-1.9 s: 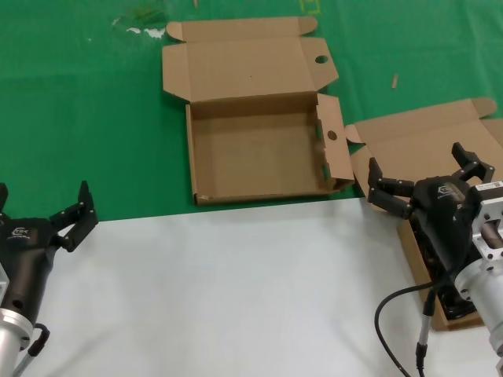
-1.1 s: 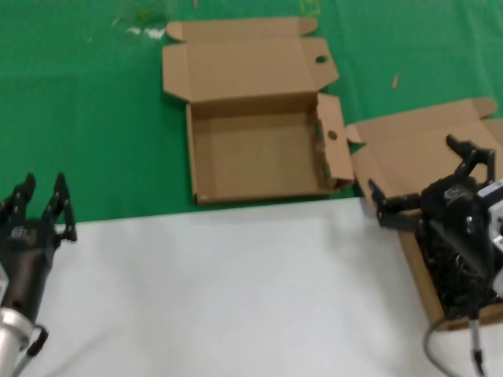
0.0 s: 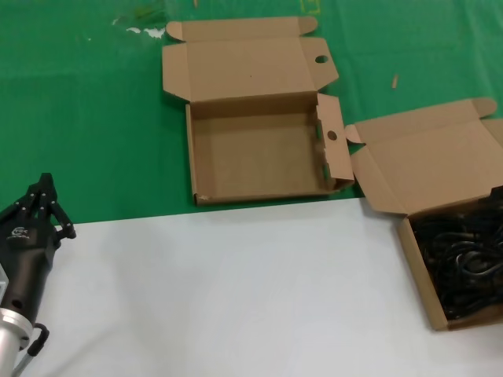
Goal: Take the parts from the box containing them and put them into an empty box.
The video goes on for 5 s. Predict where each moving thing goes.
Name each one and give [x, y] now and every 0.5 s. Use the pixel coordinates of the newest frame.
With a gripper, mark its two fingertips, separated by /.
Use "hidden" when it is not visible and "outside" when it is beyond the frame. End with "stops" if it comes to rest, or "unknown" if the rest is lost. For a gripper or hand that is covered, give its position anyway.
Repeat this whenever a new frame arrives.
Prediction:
black coiled power cable: [487, 262] [487, 262] [487, 261] [485, 252] [438, 203] [377, 147] [290, 138] [256, 144] [255, 155] stops
robot's right gripper: [501, 291]/[485, 207] [500, 278]/[487, 206] [494, 281]/[486, 229] [486, 274]/[483, 253] [482, 223]/[481, 214] [386, 152]/[385, 144] [285, 146]/[285, 138] [260, 147]/[259, 139] [267, 139]/[266, 122] [285, 131]/[297, 89] [282, 143]/[307, 79]

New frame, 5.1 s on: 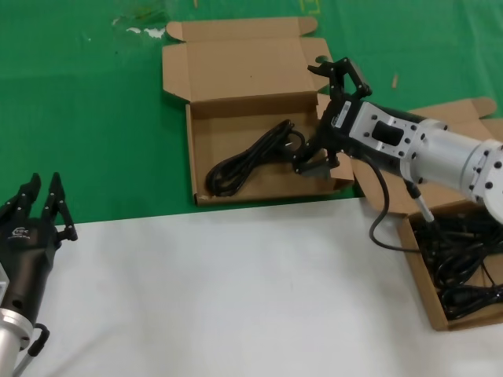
robot's left gripper: [39, 175]/[51, 175] [25, 178]/[63, 177] [7, 183]/[77, 182] outside/[83, 186] stops
robot's right gripper: [280, 145]/[308, 78] [274, 146]/[322, 76] [286, 143]/[348, 84] [313, 144]/[386, 102] [353, 155]/[432, 132] [373, 164]/[453, 149] stops

